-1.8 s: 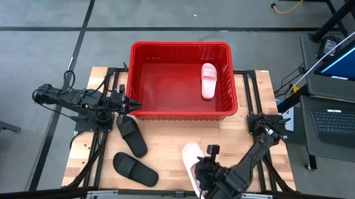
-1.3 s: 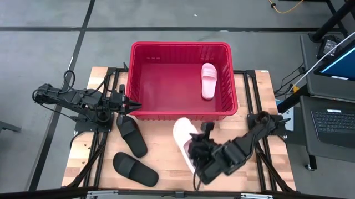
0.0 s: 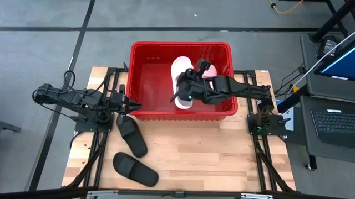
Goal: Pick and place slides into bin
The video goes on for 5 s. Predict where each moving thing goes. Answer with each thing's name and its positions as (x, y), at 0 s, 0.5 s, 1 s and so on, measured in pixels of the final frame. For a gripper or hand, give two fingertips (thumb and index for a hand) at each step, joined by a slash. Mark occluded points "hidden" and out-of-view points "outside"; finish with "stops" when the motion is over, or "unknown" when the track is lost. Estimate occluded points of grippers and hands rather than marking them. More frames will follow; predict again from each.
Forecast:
pink slide sandal: (183, 82) (184, 80) (184, 75) (187, 70) (190, 71) (191, 73) stops
hand on the right: outside outside outside outside (208, 197)/(211, 186) (208, 196)/(211, 184) (208, 196)/(211, 184) (206, 194)/(209, 181) (205, 191)/(207, 178) (207, 190)/(209, 175) (208, 188)/(211, 174)
robot's left gripper: (142, 105)/(142, 107) (142, 105)/(142, 107) (142, 103)/(142, 105) (140, 90)/(140, 92) (138, 85)/(139, 86) stops
robot's right gripper: (187, 71)/(187, 70) (187, 69)/(187, 69) (186, 65)/(186, 64) (190, 60)/(190, 60) (192, 60)/(192, 60) (193, 63)/(193, 63) (193, 65)/(193, 65) (191, 68)/(191, 68) (192, 67)/(192, 67) (194, 66)/(194, 66) (195, 66)/(195, 65)

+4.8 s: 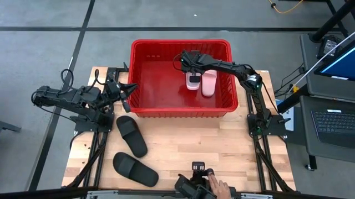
hand on the right: (208, 188)/(210, 174) (209, 188)/(211, 174) (210, 189)/(212, 174) (209, 190)/(211, 175) (207, 191)/(210, 176) (210, 197)/(213, 188) outside outside outside outside outside
robot's left gripper: (138, 84)/(138, 85) (138, 85)/(138, 85) (138, 85)/(138, 85) (138, 85)/(138, 85) (140, 88)/(140, 88) (140, 88)/(140, 88) (140, 90)/(140, 90) (138, 102)/(138, 102) (141, 119)/(141, 119) (144, 130)/(144, 130) (146, 147)/(146, 147)
robot's right gripper: (194, 66)/(194, 65) (195, 67)/(196, 65) (195, 69)/(196, 65) (194, 71)/(195, 66) (192, 72)/(193, 66) (193, 75)/(194, 69) (193, 75)/(193, 75) (190, 84)/(190, 84) (172, 113)/(172, 112) (177, 132)/(177, 132) (185, 148)/(185, 147)

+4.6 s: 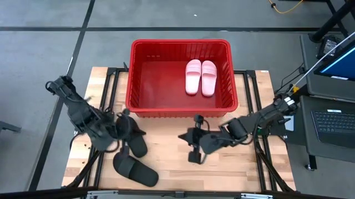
robot's left gripper: (146, 135)/(146, 135) (143, 148)/(143, 148) (135, 146)/(135, 146) (138, 144)/(138, 144) (138, 143)/(138, 143) (138, 143)/(138, 144) (138, 140)/(139, 146) (134, 140)/(136, 146) (128, 139)/(131, 145) (125, 140)/(128, 145) (127, 142)/(130, 147)
robot's right gripper: (178, 136)/(178, 136) (186, 150)/(186, 149) (187, 153)/(187, 152) (187, 153)/(187, 152) (187, 153)/(187, 152) (187, 153)/(187, 152) (187, 153)/(187, 152) (187, 152)/(187, 151) (186, 152)/(186, 151) (181, 157)/(181, 156) (183, 150)/(183, 149)

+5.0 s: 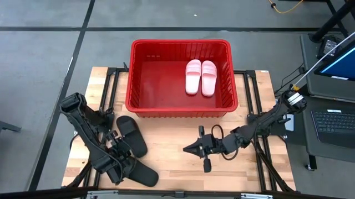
black slide sandal: (132, 136) (132, 136) (132, 136) (131, 135) (134, 139) (139, 146) (147, 152) (161, 153) (173, 144) (178, 122) (178, 96)
robot's left gripper: (127, 142)/(130, 147) (124, 135)/(127, 140) (124, 130)/(127, 135) (126, 129)/(127, 131) (127, 131)/(127, 131) (132, 135)/(132, 135) (141, 140)/(141, 141) (156, 141)/(156, 141) (171, 134)/(171, 134) (171, 110)/(171, 110) (173, 87)/(173, 87)
robot's right gripper: (183, 150)/(183, 149) (181, 143)/(181, 142) (179, 139)/(180, 138) (180, 139)/(180, 138) (180, 139)/(180, 138) (179, 142)/(179, 141) (182, 141)/(182, 140) (193, 142)/(193, 141) (196, 142)/(196, 141) (197, 134)/(197, 133) (195, 114)/(195, 113)

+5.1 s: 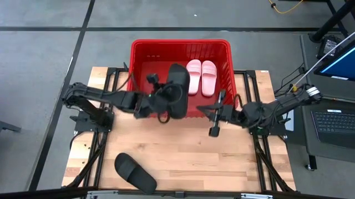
black slide sandal: (177, 91) (177, 84) (176, 76) (175, 70) (176, 70) (177, 71) (177, 73) (176, 75) stops
robot's left gripper: (173, 82)/(173, 82) (173, 63)/(173, 63) (173, 57)/(173, 57) (175, 61)/(175, 62) (176, 63)/(176, 63) (176, 63)/(176, 64) (174, 68)/(174, 68) (176, 67)/(176, 67) (175, 69)/(175, 69) (175, 68)/(175, 69) (176, 69)/(176, 72)
robot's right gripper: (196, 108)/(197, 107) (199, 91)/(199, 91) (204, 84)/(205, 83) (204, 87)/(204, 86) (205, 86)/(205, 86) (205, 86)/(205, 86) (205, 85)/(205, 85) stops

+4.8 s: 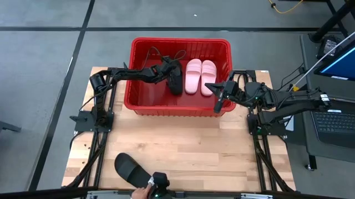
robot's left gripper: (174, 67)/(175, 70) (176, 69)/(176, 72) (176, 70)/(176, 74) (171, 76)/(172, 80) (164, 99)/(165, 103) (157, 125)/(158, 130) (149, 147)/(148, 152) (144, 156)/(144, 160) (144, 171)/(145, 175) (136, 177)/(138, 180) (131, 172)/(134, 175)
robot's right gripper: (205, 84)/(205, 84) (205, 85)/(205, 85) (204, 86)/(204, 85) (204, 87)/(204, 86) (203, 103)/(203, 102) (201, 130)/(201, 130) (197, 125)/(198, 124) (197, 123)/(197, 123) (197, 125)/(198, 125) stops

